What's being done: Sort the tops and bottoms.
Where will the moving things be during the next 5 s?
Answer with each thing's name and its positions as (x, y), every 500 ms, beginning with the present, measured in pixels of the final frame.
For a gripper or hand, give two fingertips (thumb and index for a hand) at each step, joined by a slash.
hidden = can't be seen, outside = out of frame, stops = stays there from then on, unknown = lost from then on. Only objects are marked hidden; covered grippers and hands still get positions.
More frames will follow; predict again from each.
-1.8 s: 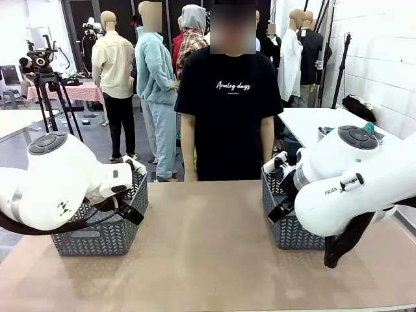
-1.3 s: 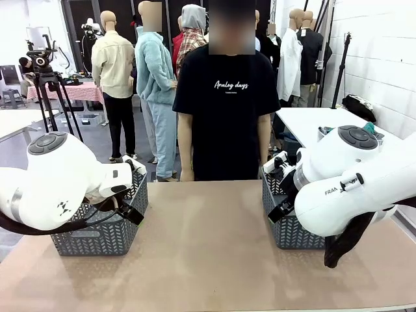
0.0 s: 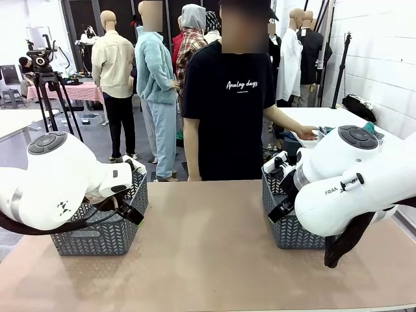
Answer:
translucent white plastic basket: (351, 139) (350, 138) (343, 133) (314, 116) (246, 130) (210, 132) (204, 138) (220, 195) (214, 191) (197, 167) (203, 118)
green garment: (351, 131) (350, 131) (344, 126) (311, 106) (243, 119) (211, 118) (213, 123) hidden hidden hidden hidden
beige trousers: hidden hidden hidden hidden hidden hidden hidden (219, 197) (215, 202) (213, 205) (213, 205)
light blue denim shorts: hidden hidden (342, 132) (314, 114) (246, 127) (213, 129) hidden hidden hidden (216, 216) (216, 216)
hand on the left: (200, 191)/(196, 199) (201, 191)/(197, 199) (213, 185)/(210, 193) (271, 122)/(272, 129) (210, 121)/(211, 140) (179, 117)/(179, 131) (179, 107)/(179, 121) (225, 152)/(219, 162) (211, 145)/(205, 156) (185, 119)/(178, 133) (179, 86)/(177, 103)
hand on the right: (318, 129)/(318, 136) (322, 127)/(320, 139) (314, 118)/(311, 133) (301, 97)/(292, 108) (272, 114)/(274, 134) (241, 112)/(241, 136) (220, 122)/(216, 136) (228, 166)/(228, 182) (230, 164)/(233, 180) (232, 160)/(241, 181) (251, 138)/(255, 156)
robot's left gripper: (140, 224)/(120, 210) (140, 224)/(120, 210) (140, 224)/(120, 210) (140, 224)/(120, 210) (140, 224)/(120, 210) (135, 218)/(115, 205) (116, 198)/(94, 186) (88, 179)/(65, 170) (81, 178)/(59, 170) stops
robot's right gripper: (291, 206)/(271, 221) (291, 206)/(271, 221) (291, 206)/(271, 221) (291, 206)/(271, 221) (291, 206)/(271, 221) (290, 201)/(270, 215) (298, 173)/(276, 185) (325, 161)/(301, 170) (340, 156)/(316, 161) stops

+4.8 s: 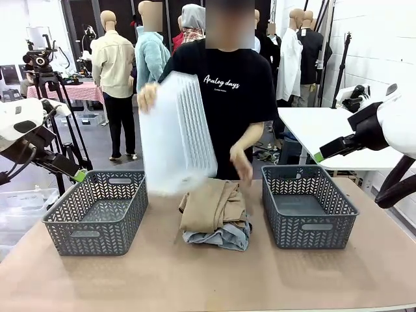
translucent white plastic basket: (177, 135) (242, 94) (320, 122) (340, 135) stops
hand on the left: (158, 87)/(150, 104) (211, 83)/(218, 102) (224, 127)/(227, 142) (218, 163)/(215, 172) (199, 173)/(195, 182) (195, 175)/(190, 185) (194, 178)/(189, 188) (193, 182)/(188, 191) stops
hand on the right: (233, 157)/(248, 185) (280, 109)/(265, 113) (311, 118)/(304, 130) (318, 127)/(316, 143) (301, 142)/(295, 158) (288, 167)/(282, 175) (278, 177)/(276, 185) (268, 181)/(272, 190) (271, 181)/(274, 190) (271, 181)/(274, 190) (268, 181)/(271, 190)

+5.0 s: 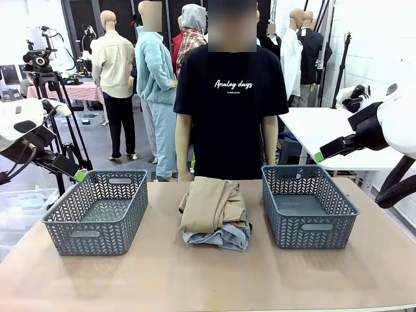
beige trousers: (213, 205) (213, 205) (213, 205) (213, 205) (213, 205) (213, 205) (213, 205) (213, 205) (213, 206) (212, 201) (210, 187)
hand on the left: (192, 181)/(187, 190) (189, 180)/(185, 189) (186, 181)/(182, 190) (182, 184)/(177, 192) (180, 186)/(175, 194) (180, 186)/(174, 194) stops
hand on the right: (268, 181)/(271, 190) (263, 181)/(267, 190) (259, 182)/(262, 190) (255, 183)/(258, 191) (252, 184)/(255, 193) (250, 185)/(254, 194) stops
robot's left gripper: (82, 179)/(60, 170) (122, 180)/(104, 164) (183, 185)/(168, 166) (185, 183)/(169, 164) (198, 191)/(182, 175) (205, 199)/(188, 184) (211, 202)/(193, 188) (212, 205)/(196, 195) (208, 204)/(201, 200) (206, 202)/(205, 201) (204, 164)/(203, 163)

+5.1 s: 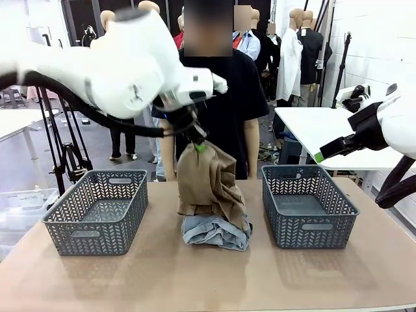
beige trousers: (210, 185) (198, 166) (196, 156) (198, 159) (197, 160) (196, 160) (195, 160) (197, 161) (196, 161) (196, 160) (183, 160)
hand on the left: (177, 186)/(172, 194) outside outside outside outside outside outside (99, 147)/(93, 152) (106, 154)/(102, 167) (109, 160)/(104, 175) (120, 161)/(115, 175)
hand on the right: (248, 186)/(252, 194) (253, 185)/(256, 193) (259, 183)/(262, 191) (263, 182)/(266, 190) (263, 182)/(266, 190) (263, 182)/(266, 190) (264, 182)/(268, 190) (267, 181)/(270, 190) (269, 181)/(273, 189) stops
robot's left gripper: (202, 151)/(201, 151) (190, 98)/(189, 98) (188, 89)/(187, 88) (189, 90)/(188, 89) (189, 90)/(188, 89) (189, 90)/(188, 89) (189, 90)/(188, 89) (189, 90)/(188, 89) (189, 90)/(188, 89) (189, 90)/(188, 89) (169, 76)/(168, 75)

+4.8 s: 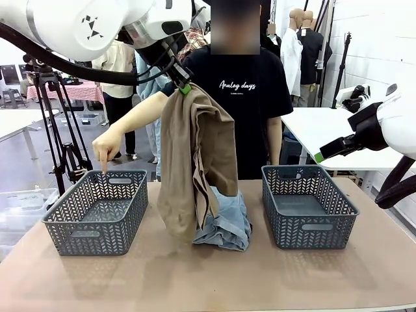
beige trousers: (196, 160) (165, 159) (134, 159) (103, 158) (103, 179) (102, 201) (101, 209) stops
hand on the left: (109, 159)/(105, 174) (135, 164)/(130, 176) (161, 169)/(155, 179) (187, 174)/(180, 181) (191, 180)/(185, 187) (195, 185)/(189, 194) (196, 188)/(191, 196) stops
hand on the right: (270, 181)/(274, 189) (271, 180)/(275, 189) (272, 180)/(275, 189) (273, 180)/(276, 189) (272, 180)/(275, 189) (270, 181)/(274, 189) (270, 181)/(273, 189) (270, 181)/(273, 189) (270, 181)/(273, 189) (275, 181)/(278, 189) (278, 181)/(282, 189)
robot's left gripper: (185, 88)/(184, 87) (134, 50)/(133, 49) (96, 58)/(95, 57) (87, 97)/(86, 96) (76, 131)/(75, 131) (85, 128)/(73, 125) (95, 124)/(70, 117) (95, 126)/(66, 117) stops

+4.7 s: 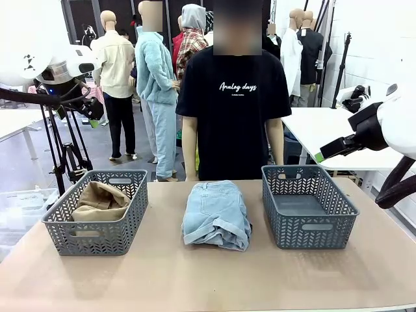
hand on the left: (197, 189)/(192, 197) (197, 188)/(192, 197) (198, 188)/(193, 197) (198, 188)/(193, 196) (199, 187)/(193, 196) (199, 187)/(194, 196) (199, 187)/(193, 195) (198, 187)/(193, 195) (196, 187)/(191, 195) (194, 188)/(189, 196) (188, 187)/(183, 196)
robot's left gripper: (95, 126)/(66, 117) (95, 126)/(66, 117) (95, 126)/(66, 117) (95, 126)/(67, 117) (118, 127)/(92, 119) (93, 135)/(72, 125) (109, 156)/(89, 143) (120, 176)/(100, 162) stops
robot's right gripper: (341, 154)/(317, 159) (341, 154)/(317, 159) (341, 154)/(317, 159) (341, 154)/(317, 159) (341, 154)/(317, 159) (341, 154)/(317, 159) (341, 154)/(317, 159) (341, 154)/(317, 159) (336, 151)/(312, 157) (275, 133)/(255, 144) (241, 165)/(224, 175)

